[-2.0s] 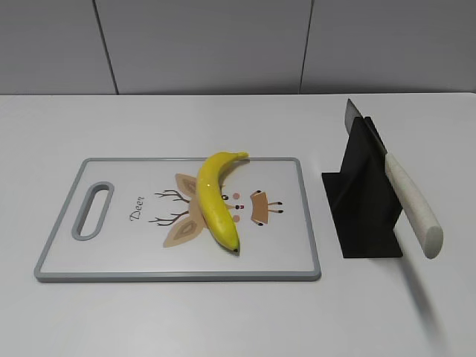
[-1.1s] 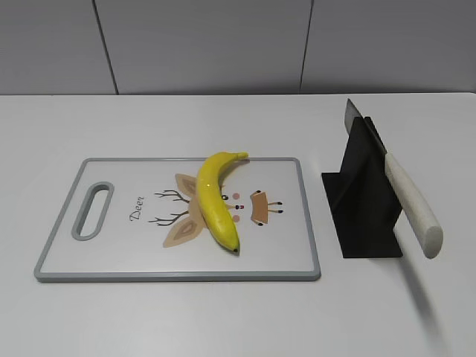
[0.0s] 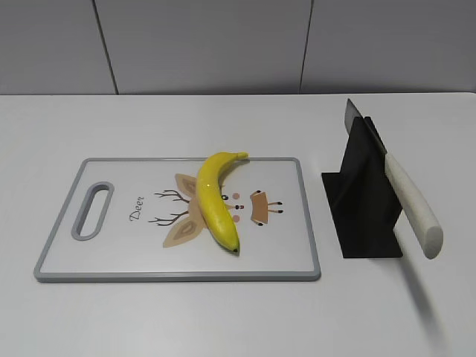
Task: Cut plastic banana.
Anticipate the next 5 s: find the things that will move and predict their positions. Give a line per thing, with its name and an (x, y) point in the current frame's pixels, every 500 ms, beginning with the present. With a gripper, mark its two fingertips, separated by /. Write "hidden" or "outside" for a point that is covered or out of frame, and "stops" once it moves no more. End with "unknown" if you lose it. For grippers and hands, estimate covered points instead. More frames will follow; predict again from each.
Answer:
white-handled knife: (390, 174) (390, 174) (390, 174) (390, 174) (390, 174) (390, 174) (391, 174) (395, 167) (409, 129) (389, 95) (353, 98)
robot's right gripper: outside outside outside (430, 171)/outside (405, 202)/(451, 198) (407, 235)/(452, 229) (398, 235)/(439, 230) (407, 227)/(424, 226) (435, 189)/(452, 187) (450, 164)/(464, 157) (424, 140)/(432, 130)

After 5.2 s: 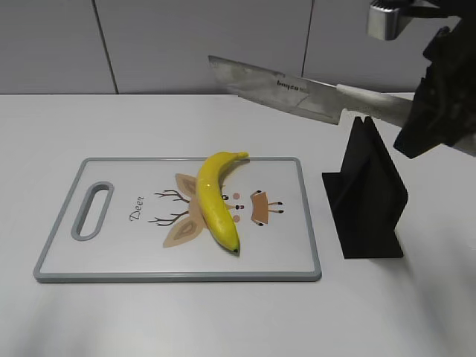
white-handled knife: (338, 103) (289, 95) (245, 108) (241, 120) (236, 120) (233, 113) (230, 114) (228, 138) (227, 168) (223, 175) (220, 167)
robot's left gripper: outside (46, 54)/(53, 97) (145, 83)/(136, 120) (159, 109)/(157, 117) (163, 89)/(157, 121) (154, 105)/(146, 133) (152, 126)/(152, 126) (155, 144)/(155, 145) (167, 187)/(167, 188) (175, 194)/(175, 194) (176, 192)/(176, 192)
robot's right gripper: (406, 150)/(412, 139) (358, 130)/(361, 121) (319, 136)/(319, 127) (319, 138)/(318, 128) (315, 134)/(314, 125) (308, 127)/(307, 117) (305, 134)/(304, 125) (297, 153)/(296, 144) (291, 198)/(290, 190) (288, 201)/(288, 193) (288, 201)/(287, 193)

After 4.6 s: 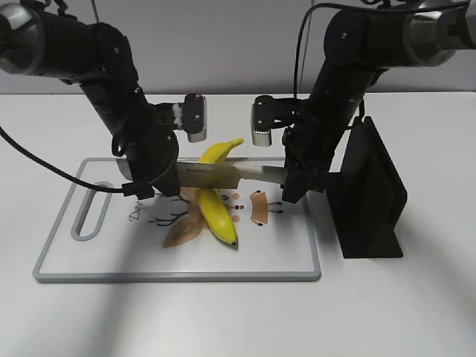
white-handled knife: (222, 175) (220, 163) (225, 147) (253, 117) (280, 86) (325, 91) (373, 103) (403, 126) (406, 150) stops
robot's left gripper: (176, 194)/(176, 194) (174, 188)/(174, 188) (173, 159)/(172, 164) (167, 102)/(161, 135) (108, 44)/(121, 78) (25, 38)/(59, 66) outside outside outside outside outside
robot's right gripper: (288, 201)/(287, 193) (287, 200)/(287, 191) (291, 177)/(290, 168) (301, 153)/(300, 145) (338, 118)/(342, 110) (361, 94)/(372, 88) (416, 116)/(431, 111) (427, 186)/(445, 185) (419, 217)/(436, 217) (415, 214)/(432, 214) (412, 210)/(429, 211)

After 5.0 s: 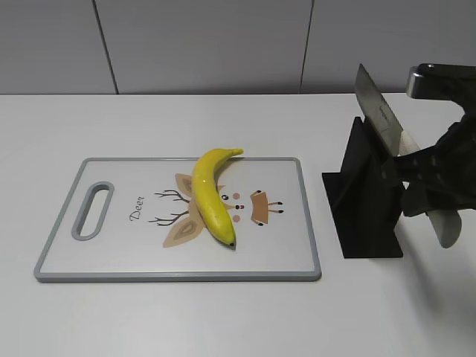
white-handled knife: (402, 151) (400, 150) (396, 162) (390, 172) (387, 170) stops
robot's right gripper: (412, 210)/(429, 211) (411, 209)/(428, 210) (407, 215)/(424, 215) (400, 223)/(416, 224) (393, 228)/(409, 229) (379, 208)/(425, 208) (418, 157)/outside outside outside outside outside

